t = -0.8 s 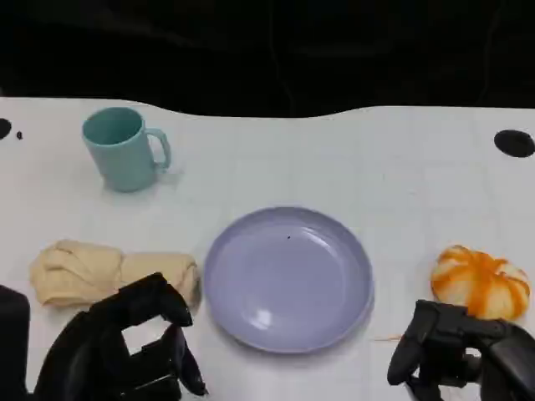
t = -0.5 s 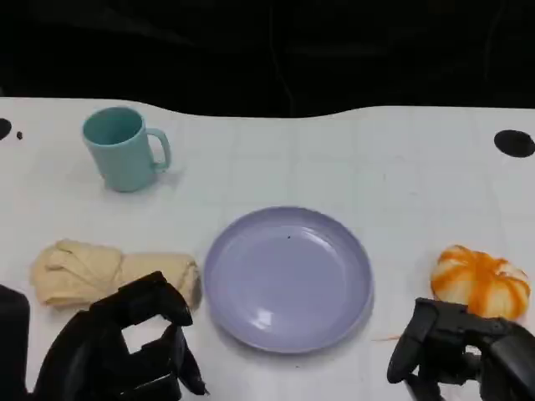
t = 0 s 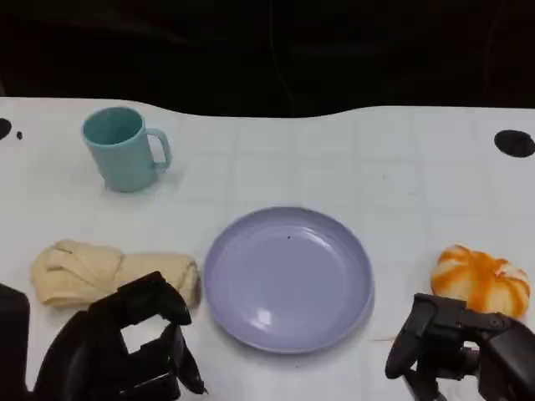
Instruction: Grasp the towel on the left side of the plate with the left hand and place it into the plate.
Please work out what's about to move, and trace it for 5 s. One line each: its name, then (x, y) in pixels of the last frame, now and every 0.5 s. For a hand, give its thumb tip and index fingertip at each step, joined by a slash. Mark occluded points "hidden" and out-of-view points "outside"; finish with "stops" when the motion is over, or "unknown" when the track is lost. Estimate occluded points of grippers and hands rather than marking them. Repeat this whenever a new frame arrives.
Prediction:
rolled beige towel: (115, 277) (115, 277) (115, 277) (115, 277) (113, 276) (110, 273) (109, 269) (126, 243) (187, 228) (234, 238) (259, 255)
left robot hand: (202, 392)/(188, 322) (196, 331)/(186, 258) (181, 301)/(173, 211) (139, 305)/(154, 221) (124, 303)/(149, 238) (116, 299)/(141, 251) (122, 295)/(135, 247) (142, 274)/(145, 213) (199, 263)/(208, 195) (241, 273)/(264, 196) (258, 286)/(297, 198)
right robot hand: (424, 399)/(390, 375) (421, 399)/(387, 375) (416, 399)/(382, 375) (416, 399)/(382, 373) (416, 399)/(382, 374) (416, 399)/(382, 375) (416, 399)/(382, 375) (418, 399)/(385, 373) (419, 399)/(385, 373) (416, 399)/(383, 374) (413, 399)/(380, 375)

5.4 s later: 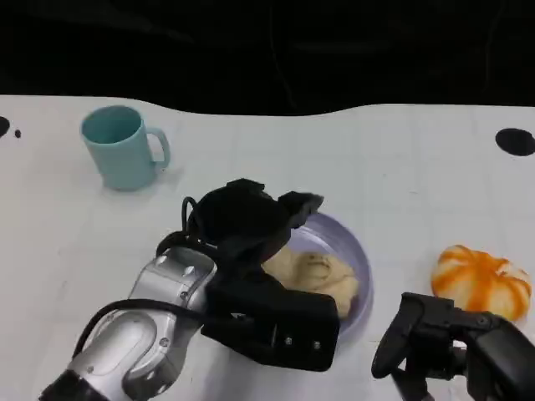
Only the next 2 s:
left robot hand: (272, 297)/(323, 199) (249, 294)/(287, 215) (226, 292)/(252, 232) (211, 334)/(216, 275) (201, 390)/(186, 325)

